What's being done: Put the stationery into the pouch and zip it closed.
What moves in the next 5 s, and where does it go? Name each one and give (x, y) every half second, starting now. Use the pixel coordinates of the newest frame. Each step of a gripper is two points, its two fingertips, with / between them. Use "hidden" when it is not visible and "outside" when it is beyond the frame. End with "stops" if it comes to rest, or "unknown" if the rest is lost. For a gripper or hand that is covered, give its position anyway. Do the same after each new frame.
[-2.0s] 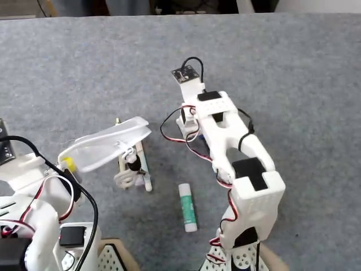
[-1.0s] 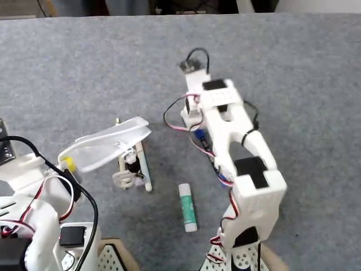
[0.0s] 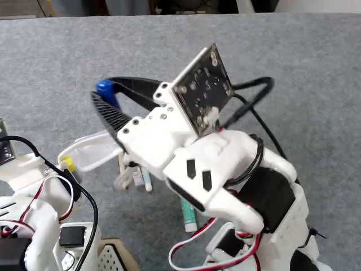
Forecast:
blue pen: (117, 115) (92, 122) (83, 122) (85, 119) (85, 139) (86, 153) stops
green and white glue stick: (188, 208) (188, 208) (188, 208) (188, 208) (188, 208) (188, 208) (188, 208) (188, 208) (189, 209) (191, 210) (193, 194)
right gripper: (93, 93)/(109, 80) (66, 104)/(79, 88) (57, 105)/(70, 90) (61, 100)/(74, 87) (72, 102)/(88, 84) (125, 104)/(144, 88) (193, 129)/(213, 122) (188, 172)/(207, 166) (183, 184)/(200, 178) (177, 196)/(193, 189) (182, 179)/(197, 174)

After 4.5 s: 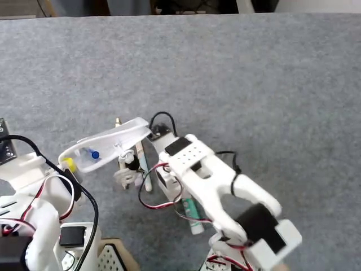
translucent zipper pouch: (105, 145) (105, 145) (105, 145) (105, 145) (105, 145) (103, 145) (100, 146) (101, 146) (102, 145) (92, 145) (70, 145)
blue pen: (87, 153) (87, 153) (87, 153) (87, 153) (87, 153) (87, 153) (84, 152) (87, 148) (88, 147) (83, 148) (69, 148)
green and white glue stick: (191, 210) (193, 194) (196, 178) (192, 123) (127, 124) (100, 128) (101, 136) (95, 144) (75, 156) (69, 157) (53, 162)
left gripper: (69, 171)/(74, 174) (69, 171)/(74, 174) (69, 171)/(74, 174) (69, 171)/(74, 174) (69, 171)/(74, 174) (67, 171)/(73, 174) (69, 170)/(74, 172) (70, 168)/(75, 170) (69, 169)/(75, 172) (59, 169)/(65, 172) (45, 172)/(51, 175)
right gripper: (177, 196)/(193, 189) (182, 179)/(197, 174) (186, 163)/(200, 159) (181, 108)/(198, 102) (111, 116)/(130, 101) (83, 121)/(101, 105) (89, 127)/(106, 113) (96, 130)/(113, 115) (105, 124)/(121, 108) (159, 125)/(176, 117) (143, 146)/(160, 139)

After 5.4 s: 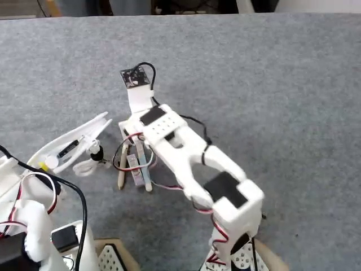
beige and gold pen: (125, 154) (125, 154) (135, 154) (147, 151) (146, 121) (142, 82) (120, 89) (75, 131) (57, 130) (62, 125) (62, 143)
pink and blue pen: (142, 156) (142, 156) (151, 156) (160, 156) (170, 154) (181, 152) (181, 152) hidden hidden (181, 152) (181, 152)
purple pencil lead case: (135, 170) (135, 170) (144, 172) (154, 173) (159, 170) (159, 170) (159, 170) hidden hidden hidden hidden
right gripper: (125, 138)/(141, 132) (124, 131)/(134, 128) (133, 127)/(141, 125) (143, 121)/(150, 119) (140, 91)/(148, 88) (137, 54)/(148, 49) (120, 63)/(136, 53) (67, 112)/(82, 96) (41, 115)/(53, 100) (43, 116)/(52, 101) (53, 119)/(67, 96)

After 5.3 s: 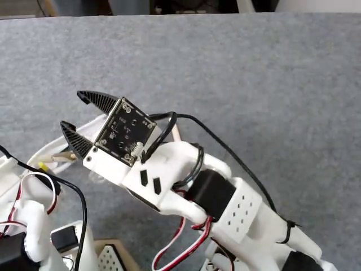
translucent zipper pouch: (70, 145) (75, 139) (82, 134) (89, 128) (89, 130) (89, 131) (89, 132) (89, 132) (88, 133) (88, 136) (87, 138)
blue pen: (69, 148) (73, 138) (91, 133) (108, 128) (109, 127) (110, 127) (110, 126) (110, 126) hidden hidden hidden
green and white glue stick: (53, 162) (55, 154) hidden hidden hidden hidden hidden hidden hidden hidden (79, 139)
beige and gold pen: (61, 158) (67, 148) hidden hidden hidden hidden hidden hidden hidden hidden hidden
pink and blue pen: (181, 152) (181, 152) (181, 152) (181, 152) (181, 152) (181, 152) (181, 153) (183, 153) (167, 142) (140, 125) (113, 107)
left gripper: (45, 172)/(51, 175) (46, 170)/(52, 173) (48, 157)/(53, 159) (49, 143)/(54, 146) (51, 147)/(56, 150) (53, 150)/(58, 153) (53, 151)/(58, 154) (53, 151)/(58, 154) (54, 152)/(59, 155) (55, 155)/(61, 158) (57, 158)/(62, 160)
right gripper: (61, 122)/(78, 93) (151, 88)/(174, 72) (158, 104)/(180, 90) (165, 120)/(187, 109) (164, 125)/(185, 116) (163, 130)/(183, 123) (168, 130)/(184, 125) (175, 127)/(186, 125) (159, 116)/(169, 112) (127, 101)/(141, 92) (96, 86)/(112, 72)

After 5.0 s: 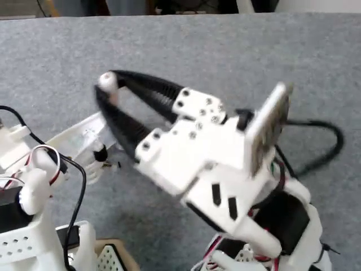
translucent zipper pouch: (87, 138) (92, 140) (97, 142) (101, 144) (105, 146) (105, 146) (121, 142) (119, 126) (117, 137) (125, 145) (108, 126)
blue pen: hidden hidden hidden hidden hidden (105, 148) hidden (139, 125) hidden hidden (130, 125)
green and white glue stick: (79, 139) hidden hidden hidden (87, 149) (88, 150) hidden hidden (103, 137) (114, 145) hidden
beige and gold pen: hidden hidden hidden hidden (85, 160) (84, 161) (102, 155) hidden (94, 142) (105, 151) (83, 131)
pink and blue pen: (113, 107) (88, 117) (76, 124) (87, 128) (97, 132) (94, 153) (112, 159) (107, 136) (108, 142) (115, 152) (97, 133)
left gripper: (57, 158)/(62, 160) (62, 158)/(67, 161) (67, 159)/(72, 162) (70, 162)/(75, 164) (73, 164)/(78, 167) (73, 164)/(78, 167) (79, 161)/(85, 164) (76, 137)/(81, 140) (77, 143)/(83, 146) (87, 157)/(93, 159) (67, 136)/(72, 139)
right gripper: (96, 86)/(112, 72) (65, 102)/(78, 85) (53, 112)/(64, 95) (68, 112)/(79, 98) (83, 113)/(94, 101) (107, 129)/(128, 101) (134, 126)/(159, 98) (140, 130)/(164, 104) (141, 131)/(164, 106) (141, 133)/(165, 108) (171, 133)/(195, 121)

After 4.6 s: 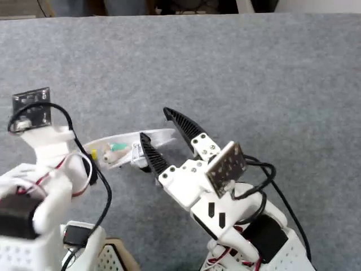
translucent zipper pouch: (127, 146) (105, 122) (104, 118) (103, 116) (101, 114) (102, 114) (102, 114) (102, 114) (102, 119) (133, 143) (145, 149)
blue pen: hidden (129, 124) (127, 123) (126, 121) (125, 118) (125, 118) (125, 118) (125, 118) (125, 121) hidden hidden
green and white glue stick: (117, 147) hidden hidden hidden hidden hidden hidden hidden hidden (118, 143) (130, 144)
beige and gold pen: (108, 154) (80, 126) (79, 122) (77, 121) (76, 120) (76, 120) (76, 120) (76, 120) (76, 125) (112, 150) (122, 150)
pink and blue pen: (117, 154) (95, 129) (94, 126) (93, 124) (91, 123) (91, 123) (91, 123) (91, 123) (91, 128) (123, 150) (134, 153)
purple pencil lead case: (159, 170) (159, 170) hidden hidden (160, 165) (162, 158) (164, 157) (165, 155) (168, 120) (167, 83) (170, 88)
left gripper: (89, 159)/(95, 161) (64, 131)/(69, 134) (63, 127)/(68, 130) (63, 126)/(68, 129) (63, 125)/(68, 128) (63, 125)/(68, 128) (63, 125)/(68, 128) (63, 125)/(68, 128) (61, 130)/(67, 133) (95, 144)/(101, 147) (102, 146)/(108, 149)
right gripper: (141, 133)/(165, 108) (174, 136)/(198, 125) (160, 159)/(181, 149) (148, 173)/(168, 163) (151, 163)/(167, 156) (156, 151)/(167, 148) (159, 149)/(169, 146) (159, 146)/(170, 143) (160, 106)/(173, 103) (155, 76)/(173, 69) (158, 81)/(176, 73)

